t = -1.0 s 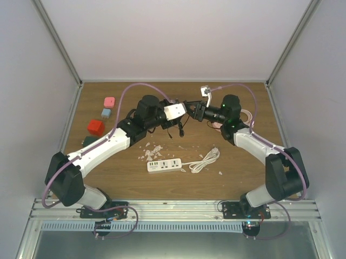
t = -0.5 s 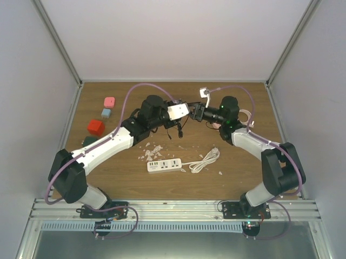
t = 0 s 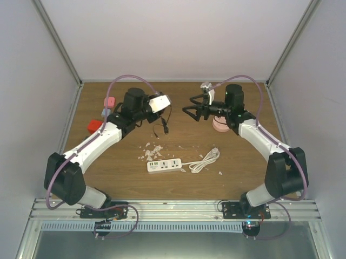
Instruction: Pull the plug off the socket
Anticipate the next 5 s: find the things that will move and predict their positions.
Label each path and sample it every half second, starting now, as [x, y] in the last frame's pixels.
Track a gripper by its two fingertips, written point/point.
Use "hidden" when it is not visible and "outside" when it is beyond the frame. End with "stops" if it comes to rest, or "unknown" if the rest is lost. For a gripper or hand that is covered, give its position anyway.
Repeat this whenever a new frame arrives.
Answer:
black power adapter with cable: [161, 110] [132, 113] [127, 115] stops
white power strip: [164, 165] [164, 165] [164, 165] [164, 165] [164, 165] [164, 164] [177, 157] [202, 150] [217, 147] stops
robot's left gripper: [161, 100]/[165, 107] [129, 110]/[134, 115] [124, 114]/[129, 118] [124, 113]/[130, 117] [120, 104]/[133, 113] [121, 100]/[134, 110] [128, 106]/[141, 117] [129, 107]/[142, 118] [130, 106]/[143, 117] [130, 100]/[143, 111] [120, 82]/[136, 93]
robot's right gripper: [183, 109]/[190, 100] [190, 124]/[196, 108] [197, 141]/[200, 126] [205, 157]/[204, 142] [203, 166]/[200, 150] [201, 164]/[200, 158] [213, 160]/[212, 156] [239, 157]/[239, 153] [255, 157]/[255, 150] [259, 149]/[260, 132] [239, 106]/[249, 89]

